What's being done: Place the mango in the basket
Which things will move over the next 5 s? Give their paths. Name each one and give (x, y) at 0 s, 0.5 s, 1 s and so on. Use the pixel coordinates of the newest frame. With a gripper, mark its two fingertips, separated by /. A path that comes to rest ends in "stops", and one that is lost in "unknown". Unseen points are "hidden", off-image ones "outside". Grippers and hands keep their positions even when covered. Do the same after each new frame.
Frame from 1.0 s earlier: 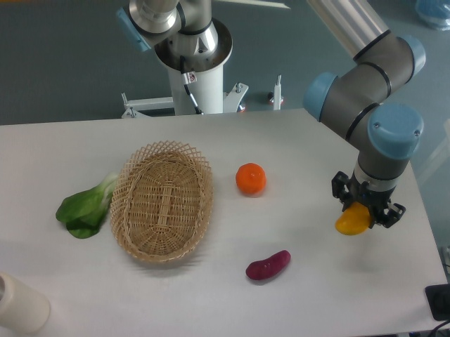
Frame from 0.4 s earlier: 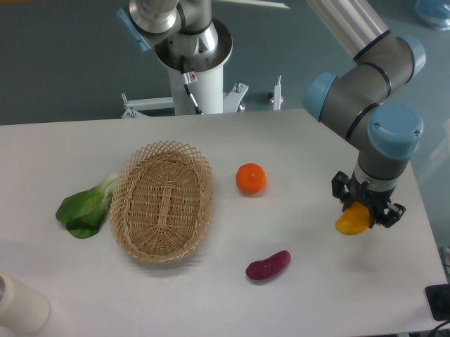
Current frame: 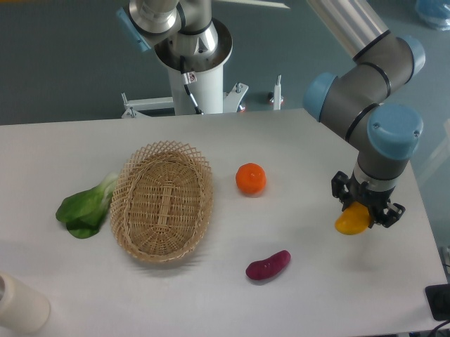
yellow mango: (359, 214) (352, 213) (326, 217) (289, 222) (242, 222) (194, 215) (169, 214) (157, 225) stops
gripper: (367, 222)/(352, 212) (361, 220)/(346, 211) (334, 226)/(321, 216) (297, 234)/(283, 224) (249, 234)/(237, 223) (197, 224)/(187, 212) (173, 220)/(163, 204) (176, 227)/(157, 197) (197, 230)/(175, 201) (256, 228)/(226, 203) (302, 229)/(269, 205)

